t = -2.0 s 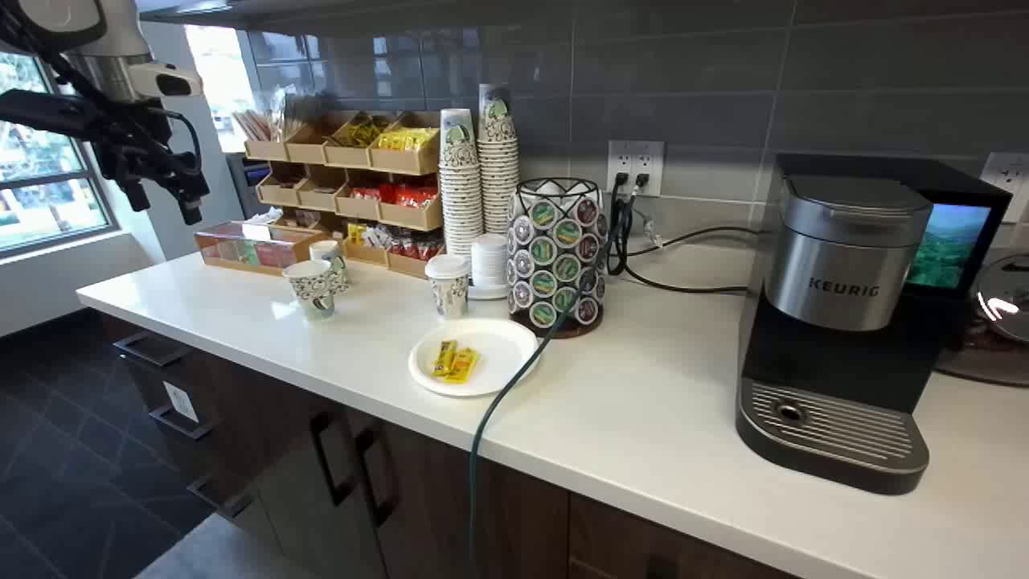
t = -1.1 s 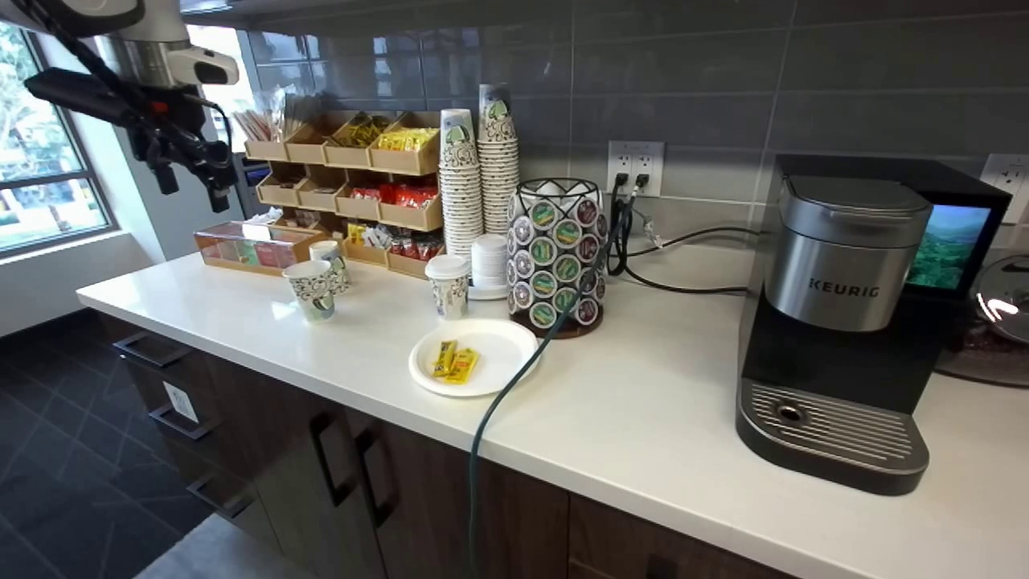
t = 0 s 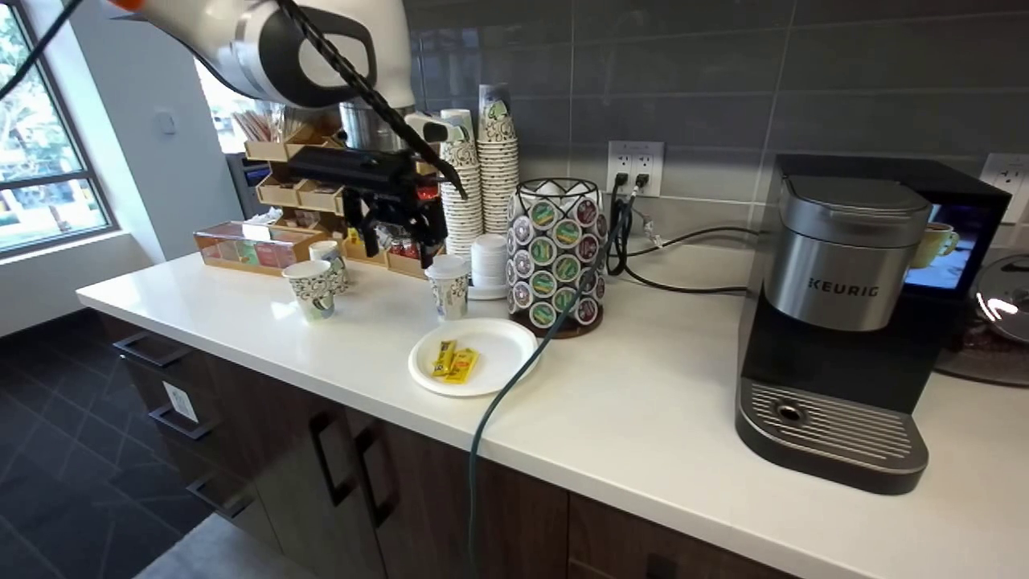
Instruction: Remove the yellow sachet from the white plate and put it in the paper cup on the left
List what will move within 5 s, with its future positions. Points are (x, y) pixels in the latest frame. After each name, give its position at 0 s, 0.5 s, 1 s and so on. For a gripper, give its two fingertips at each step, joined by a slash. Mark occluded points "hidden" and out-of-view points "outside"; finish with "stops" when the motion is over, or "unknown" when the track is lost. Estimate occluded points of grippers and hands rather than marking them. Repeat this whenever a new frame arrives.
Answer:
gripper: (425, 266)/(374, 256) (467, 306)/(417, 300) (467, 305)/(418, 299) (464, 311)/(416, 305) (468, 318)/(424, 313) (473, 329)/(440, 324) (460, 340)/(441, 336) (464, 342)/(443, 337) (457, 347)/(443, 344) stops

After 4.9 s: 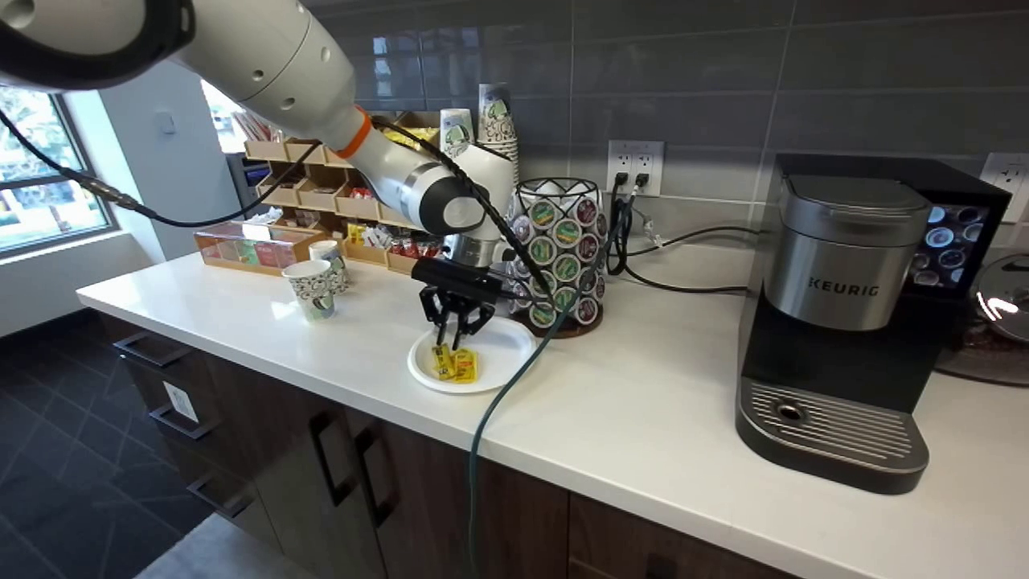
gripper: (457, 349)/(441, 345) (446, 352)/(438, 349) (441, 351)/(441, 351) (441, 344)/(441, 344) (439, 333)/(439, 333) (445, 349)/(425, 344) (447, 356)/(414, 349) (445, 357)/(419, 353) (443, 360)/(421, 357) (444, 361)/(423, 359) (434, 364)/(432, 363)

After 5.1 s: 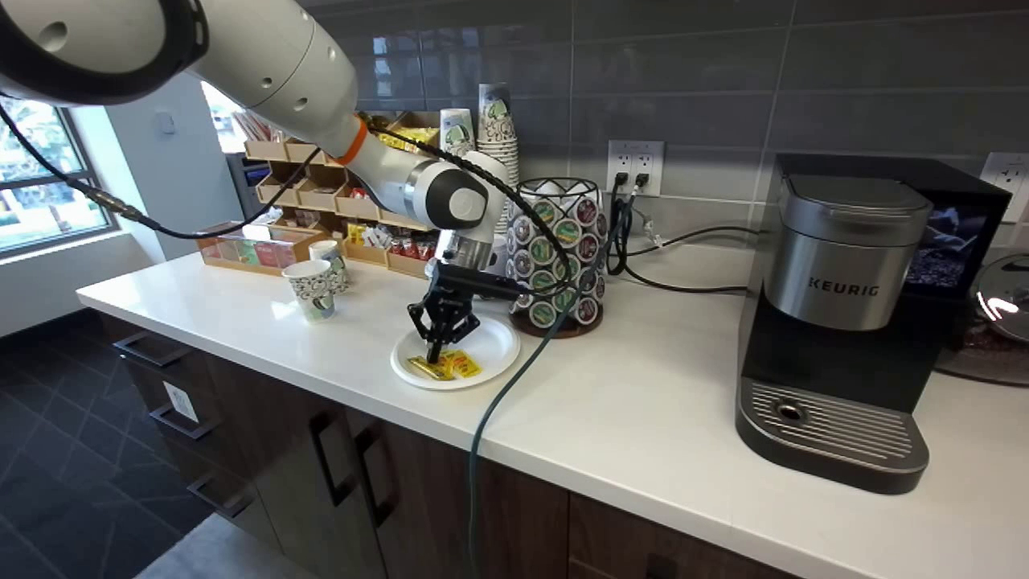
yellow sachet: (426, 368) (424, 368) (424, 368) (423, 365) (416, 360) (401, 357) (408, 352) (422, 349) stops
yellow sachet: (463, 363) (463, 363) (463, 363) (461, 363) (450, 362) (428, 364) (420, 367) (425, 368) stops
yellow sachet: (447, 365) (447, 365) (447, 365) (445, 363) (436, 360) (418, 361) (416, 362) (424, 362) stops
white plate: (455, 351) (455, 351) (455, 351) (454, 350) (448, 350) (434, 353) (433, 358) (441, 360) stops
gripper: (433, 363)/(433, 363) (433, 359)/(432, 359) (444, 342)/(444, 342) (462, 331)/(462, 331) (469, 333)/(469, 333) (467, 339)/(466, 338) (476, 356)/(476, 356) (491, 367)/(491, 366) (473, 348)/(461, 336) (465, 335)/(429, 322) (457, 344)/(433, 337)

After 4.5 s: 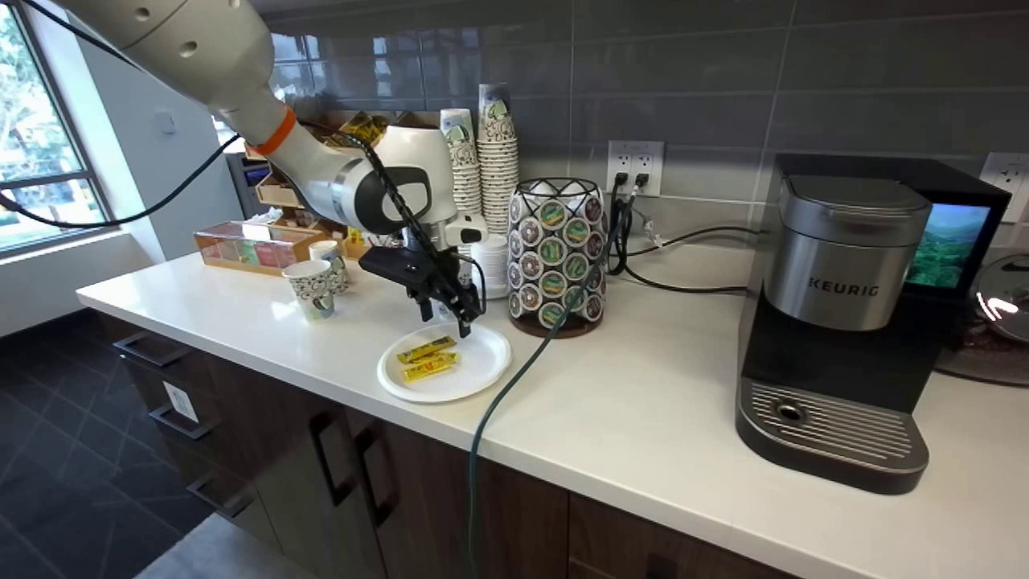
yellow sachet: (426, 349) (424, 350) (423, 351) (423, 351) (424, 352) (426, 352) (390, 317) (352, 279) (314, 244) (298, 241) (298, 254)
gripper: (465, 335)/(430, 321) (458, 344)/(433, 336) (451, 349)/(426, 342) (449, 350)/(426, 342) (449, 349)/(432, 344) (442, 346)/(440, 346) (417, 329)/(416, 328) (367, 278)/(366, 278) (314, 230)/(313, 230) (299, 223)/(297, 222) (289, 242)/(288, 242)

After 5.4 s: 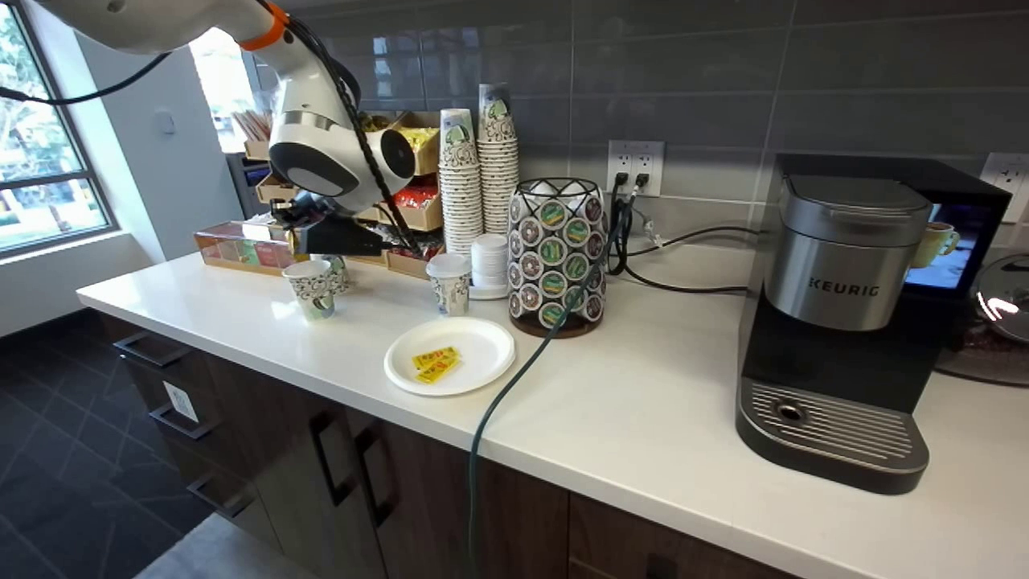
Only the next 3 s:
gripper: (286, 229)/(285, 229) (293, 226)/(292, 226) (308, 235)/(301, 235) (321, 233)/(289, 229) (368, 231)/(323, 228) (394, 250)/(349, 244) (399, 296)/(355, 281)

